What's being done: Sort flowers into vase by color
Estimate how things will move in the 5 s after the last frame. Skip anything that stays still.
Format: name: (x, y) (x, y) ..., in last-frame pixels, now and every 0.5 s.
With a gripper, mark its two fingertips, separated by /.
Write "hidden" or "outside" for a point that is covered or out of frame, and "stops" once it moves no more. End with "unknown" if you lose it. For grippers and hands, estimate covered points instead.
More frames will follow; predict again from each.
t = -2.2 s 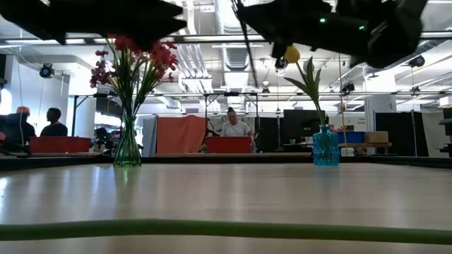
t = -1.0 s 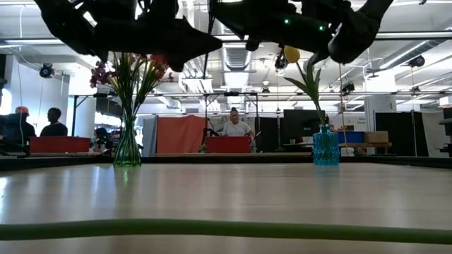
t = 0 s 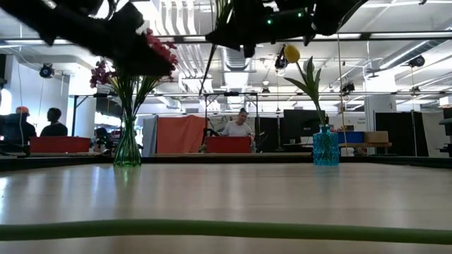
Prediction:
purple flower bunch: (220, 18) (222, 23) (222, 25) (222, 25) (222, 25) (225, 20) (225, 17) (202, 32) (186, 42) (175, 49) (168, 55)
robot's left gripper: (171, 72)/(173, 67) (133, 118)/(142, 111) (113, 116)/(130, 115) (117, 116)/(136, 115) (122, 124)/(141, 122) (129, 125)/(146, 125) (133, 129)/(150, 128) (136, 132)/(151, 131) (138, 133)/(148, 133) stops
robot's right gripper: (208, 39)/(208, 39) (209, 45)/(209, 45) (209, 45)/(209, 45) (210, 46)/(210, 46) (210, 46)/(210, 46) (211, 40)/(211, 40) (210, 36)/(210, 36) (189, 48)/(189, 48) (165, 56)/(165, 56) (154, 61)/(154, 61) (152, 70)/(152, 70)

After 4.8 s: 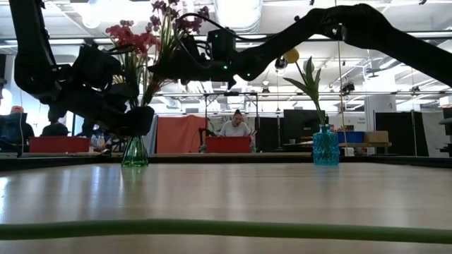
purple flower bunch: (169, 54) (168, 55) (167, 54) (166, 55) (164, 53) (161, 51) (158, 48) (157, 44) (156, 41) (154, 45) (152, 61)
robot's right gripper: (152, 66)/(152, 66) (151, 70)/(151, 70) (151, 65)/(151, 66) (150, 67)/(154, 70) (140, 63)/(141, 64) (143, 68)/(144, 68) (148, 61)/(152, 64) (152, 55)/(156, 59) (154, 46)/(157, 49) (155, 49)/(155, 49) (153, 67)/(153, 67)

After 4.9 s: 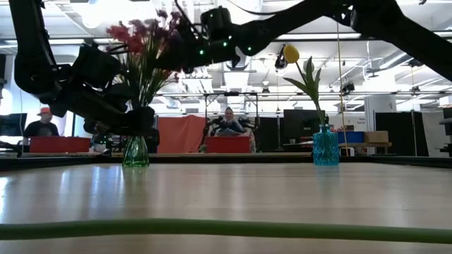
purple flower bunch: (153, 59) (150, 71) (150, 76) (148, 79) (148, 79) (148, 80) (148, 80) (148, 80) (148, 80) (148, 80) hidden
white tulip with green stem: (212, 229) (212, 229) (212, 229) (212, 229) (212, 229) (212, 229) (212, 229) (212, 229) (212, 229) (212, 229) (199, 223)
robot's left gripper: (139, 136)/(146, 136) (139, 136)/(147, 136) (139, 136)/(147, 136) (135, 132)/(149, 132) (125, 131)/(142, 132) (113, 136)/(125, 129) (109, 102)/(118, 91) (64, 69)/(70, 45) (72, 26)/outside outside outside
robot's right gripper: (153, 62)/(153, 62) (150, 75)/(150, 75) (149, 79)/(151, 80) (154, 73)/(159, 76) (166, 79)/(171, 84) (194, 91)/(198, 99) (221, 88)/(223, 101) (247, 69)/(244, 83) (182, 35)/(188, 64) (55, 16)/(107, 78) (26, 208)/(106, 197)

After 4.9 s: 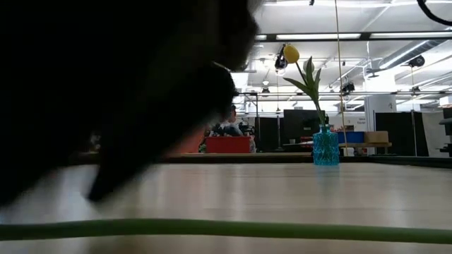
white tulip with green stem: (212, 229) (148, 202) (193, 135) (238, 68) (272, 14) (262, 14) (251, 14) (252, 15) (281, 20) (323, 36) (327, 49)
robot's left gripper: outside outside outside outside outside outside (257, 12)/(257, 12) (254, 41)/(254, 41) (247, 41)/(250, 36) (240, 35)/(246, 25) (238, 44)/(244, 36)
robot's right gripper: (23, 164)/(104, 172) (88, 240)/(100, 234) (188, 125)/(188, 125) outside outside outside outside outside (277, 13)/(277, 13) (323, 45)/(324, 45) (323, 53)/(323, 53)

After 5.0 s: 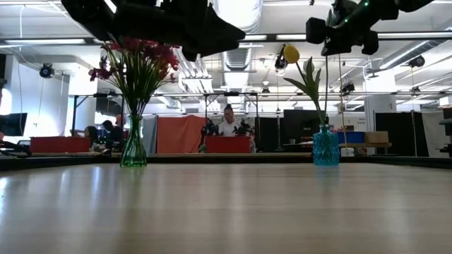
white tulip with green stem: (327, 49) (327, 54) (326, 56) (326, 61) (328, 64) (328, 64) (329, 64) (329, 63) (327, 60) (325, 58) (323, 58)
robot's right gripper: (323, 53)/(323, 53) (324, 57)/(324, 57) (323, 59)/(323, 59) (318, 62)/(324, 63) (313, 62)/(327, 64) (313, 62)/(327, 63) (315, 63)/(329, 62) (316, 62)/(328, 61) (321, 58)/(321, 58) (317, 42)/(317, 42) (317, 47)/(317, 47)

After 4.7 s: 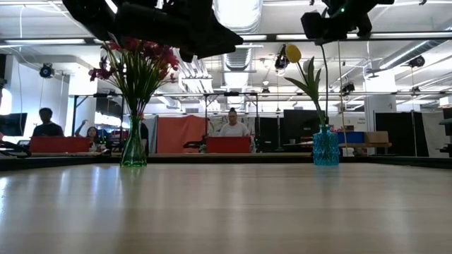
white tulip with green stem: (324, 56) (322, 60) (320, 63) (320, 64) (320, 65) (323, 69) (321, 79) (316, 93) (316, 95) (316, 98) (316, 100)
robot's left gripper: (235, 48)/(241, 42) (235, 48)/(241, 42) (235, 48)/(241, 42) (235, 48)/(241, 42) (235, 48)/(241, 42) (235, 48)/(241, 42) (235, 48)/(241, 42) (235, 48)/(241, 42) (215, 33)/(219, 24) outside outside
robot's right gripper: (317, 43)/(317, 43) (317, 46)/(317, 46) (313, 51)/(313, 51) (313, 52)/(314, 52) (314, 54)/(314, 54) (315, 58)/(316, 58) (315, 65)/(318, 65) (314, 67)/(323, 66) (317, 53)/(332, 53) outside/(324, 3) outside

